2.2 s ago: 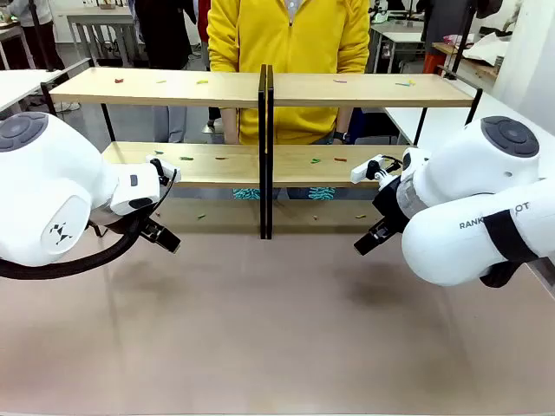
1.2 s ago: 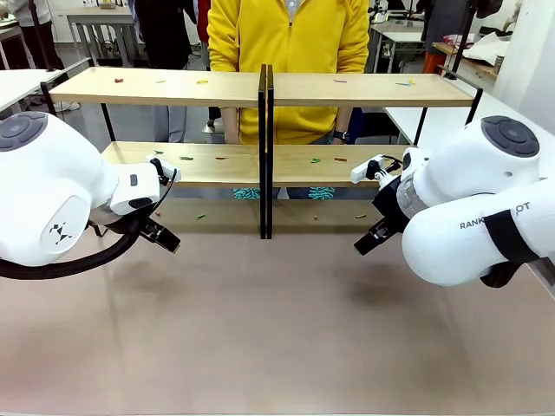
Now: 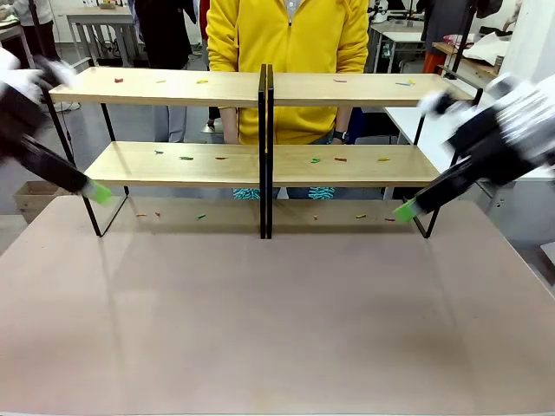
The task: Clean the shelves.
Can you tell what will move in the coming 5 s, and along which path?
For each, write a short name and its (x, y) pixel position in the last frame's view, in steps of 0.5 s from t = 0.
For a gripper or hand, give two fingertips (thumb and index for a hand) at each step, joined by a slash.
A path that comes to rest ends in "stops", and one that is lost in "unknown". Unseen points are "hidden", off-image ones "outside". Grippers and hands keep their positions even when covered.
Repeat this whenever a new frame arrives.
turquoise microfiber duster: (247, 180) (247, 180) (277, 142) hidden hidden hidden (228, 2) (225, 9) (222, 20) (219, 11) (219, 11)
hand on the left: (245, 165)/(240, 175) (245, 165)/(240, 175) (266, 110)/(259, 121) outside outside outside (241, 7)/(255, 12) (242, 13)/(256, 17) (242, 23)/(256, 26) (242, 12)/(255, 15) (242, 10)/(255, 11)
robot's left gripper: (109, 202)/(88, 186) (41, 68)/outside (44, 61)/outside (61, 60)/outside (62, 49)/outside (108, 58)/(47, 42) (132, 67)/(75, 51) stops
robot's right gripper: (419, 209)/(397, 222) (529, 88)/(484, 104) (526, 84)/(474, 106) (518, 85)/(452, 108) (523, 84)/(456, 106) (527, 84)/(460, 104) (528, 85)/(462, 105) (529, 85)/(463, 104) (520, 75)/(451, 90) (494, 59)/(425, 74) (483, 51)/(414, 66)

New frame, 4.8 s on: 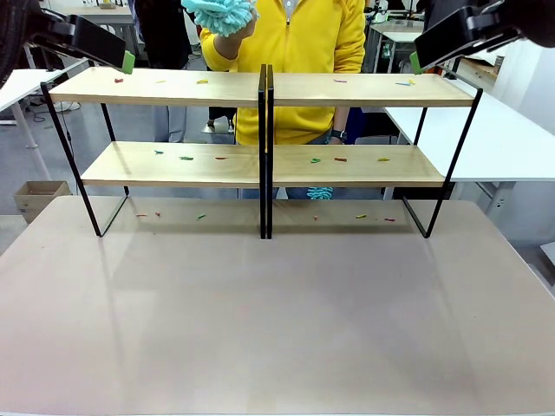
robot's left gripper: (131, 66)/(73, 49) (131, 66)/(73, 49) (131, 66)/(73, 49) (131, 66)/(73, 49) (173, 76)/(144, 86) (167, 74)/(146, 101) outside/(142, 51) (205, 16)/(189, 64) (209, 13)/(195, 62) (211, 27)/(209, 35) (211, 20)/(207, 36)

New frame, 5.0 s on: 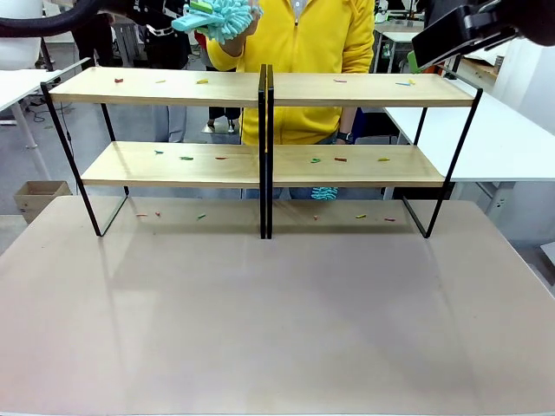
turquoise microfiber duster: (218, 16) (221, 10) hidden hidden hidden hidden hidden hidden (100, 6) (45, 2) hidden
turquoise microfiber duster: (326, 180) (335, 181) (335, 188) (354, 191) (349, 191) (307, 186) (323, 180) (324, 62) (305, 56) (322, 54) (358, 56)
pink paper scrap: (340, 81) (340, 81) (340, 81) (340, 81) (340, 81) (340, 81) (340, 81) (340, 81) (340, 81) (353, 82) hidden
hand on the left: (246, 8)/(258, 11) (257, 11)/(267, 16) (250, 172)/(245, 182) (254, 187)/(247, 194) (264, 191)/(257, 198) (283, 180)/(279, 192) (293, 158)/(289, 167) (284, 68)/(278, 75) (293, 39)/(289, 49) (316, 25)/(313, 38) (348, 26)/(345, 40)
hand on the right: (330, 166)/(334, 176) (340, 167)/(344, 178) (343, 180)/(348, 192) (343, 189)/(350, 198) (341, 188)/(348, 196) (336, 171)/(338, 182) (362, 173)/(367, 186) (355, 169)/(358, 180) (355, 168)/(359, 180) stops
robot's left gripper: (211, 20)/(207, 36) (209, 20)/(207, 26) outside outside outside outside outside outside outside outside outside

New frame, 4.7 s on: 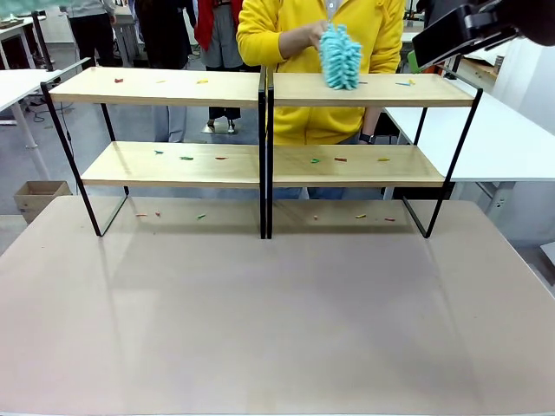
turquoise microfiber duster: (9, 0) hidden hidden hidden (9, 9) (22, 20) (54, 25) (117, 42) (188, 64) (180, 79) (99, 75)
turquoise microfiber duster: (338, 55) (371, 57) (404, 60) (426, 66) (439, 70) (440, 68) (403, 43) (372, 77) (343, 128) hidden hidden
pink paper scrap: (362, 82) hidden hidden hidden hidden (453, 226) stops
blue paper scrap: (402, 84) hidden hidden hidden hidden (444, 228) stops
small yellow paper scrap: (411, 82) hidden hidden hidden hidden (425, 230) stops
hand on the left: (330, 24)/(326, 38) (361, 27)/(357, 41) (390, 30)/(386, 45) (403, 35)/(398, 50) (408, 36)/(404, 52) (404, 36)/(399, 52) (373, 39)/(370, 54) (341, 72)/(337, 84) (310, 113)/(304, 120) (258, 168)/(254, 178) (251, 188)/(245, 197)
hand on the right: (357, 168)/(361, 179) (361, 168)/(365, 179) (365, 167)/(368, 179) (366, 167)/(369, 179) (365, 167)/(369, 179) (365, 167)/(369, 179) (366, 167)/(370, 179) (368, 168)/(371, 179) (369, 169)/(372, 180) (349, 182)/(351, 193) (345, 189)/(349, 198)
robot's left gripper: outside outside outside outside outside outside outside (127, 48)/(121, 54) (179, 83)/(173, 88) (172, 99)/(166, 103) (94, 98)/(87, 102)

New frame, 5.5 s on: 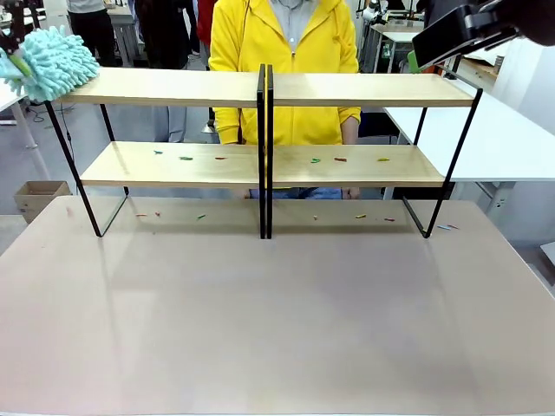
turquoise microfiber duster: (39, 66) hidden hidden hidden hidden hidden hidden hidden (45, 280) (35, 247) (34, 246)
turquoise microfiber duster: hidden hidden hidden (290, 153) (300, 181) (334, 187) (367, 188) (390, 187) (399, 180) (384, 170) (303, 172)
thin yellow paper scrap: (68, 211) (76, 219) (83, 226) (90, 234) (90, 234) (90, 234) (90, 234) (90, 234) hidden hidden hidden
small yellow paper scrap: (425, 230) (425, 230) (425, 230) (425, 230) (425, 230) (425, 230) (425, 230) (425, 230) (436, 234) (444, 237) (444, 237)
yellow paper scrap: (361, 216) (361, 216) (361, 216) (361, 216) (361, 216) (361, 216) hidden hidden hidden (421, 206) (421, 206)
red paper scrap: (389, 219) (389, 219) (389, 219) (389, 219) (389, 219) (389, 219) hidden hidden hidden (430, 214) (430, 214)
hand on the left: (248, 193)/(241, 198) (262, 168)/(255, 173) (277, 142)/(268, 147) (291, 116)/(282, 121) (312, 138)/(302, 144) (338, 142)/(329, 150) (359, 142)/(350, 149) (375, 141)/(366, 148) (377, 135)/(370, 143) (360, 130)/(352, 137) (284, 145)/(278, 153)
hand on the right: (343, 192)/(349, 199) (350, 184)/(355, 193) (357, 176)/(361, 186) (363, 168)/(367, 179) (371, 168)/(375, 179) (374, 168)/(377, 179) (376, 169)/(380, 180) (377, 169)/(381, 180) (376, 169)/(379, 180) (374, 169)/(377, 180) (368, 171)/(371, 182)
robot's left gripper: (30, 73)/(23, 76) (48, 68)/(40, 72) (21, 31)/(17, 39) outside outside outside outside outside outside outside outside

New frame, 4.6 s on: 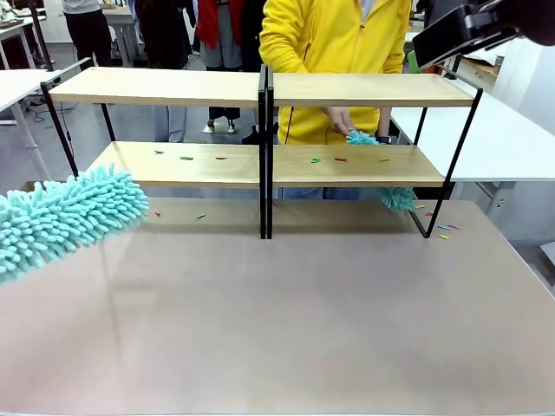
turquoise microfiber duster: (31, 236) (35, 249) (102, 242) (178, 247) (191, 242) (204, 238) (213, 237) (216, 243) (220, 249) (221, 252) (217, 249)
turquoise microfiber duster: (379, 168) (284, 173) hidden hidden hidden hidden (225, 88) (214, 101) (202, 114) (170, 119) (132, 122)
green paper scrap: (186, 158) (186, 158) (186, 158) (186, 158) (186, 158) (186, 158) (183, 158) (175, 158) (166, 158) hidden hidden
hand on the left: (355, 129)/(347, 136) (266, 149)/(260, 158) (253, 170)/(248, 179) (251, 192)/(243, 198) (238, 134)/(230, 140) (226, 76)/(218, 82) (219, 47)/(211, 53) (221, 59)/(212, 65) (223, 71)/(212, 77) (199, 75)/(184, 79) (179, 75)/(164, 79)
hand on the right: (374, 169)/(377, 180) (366, 172)/(369, 183) (349, 185)/(351, 195) (347, 192)/(353, 199) (347, 183)/(352, 192) (348, 174)/(352, 185) (348, 169)/(352, 180) (349, 168)/(353, 179) (350, 168)/(353, 179) (348, 167)/(352, 179) (345, 167)/(348, 179)
robot's left gripper: outside outside (47, 265)/(42, 268) (153, 266)/(147, 268) (161, 242)/(155, 244) (191, 246)/(186, 247) (201, 267)/(196, 268) (200, 277)/(194, 277) (202, 277)/(197, 277) stops

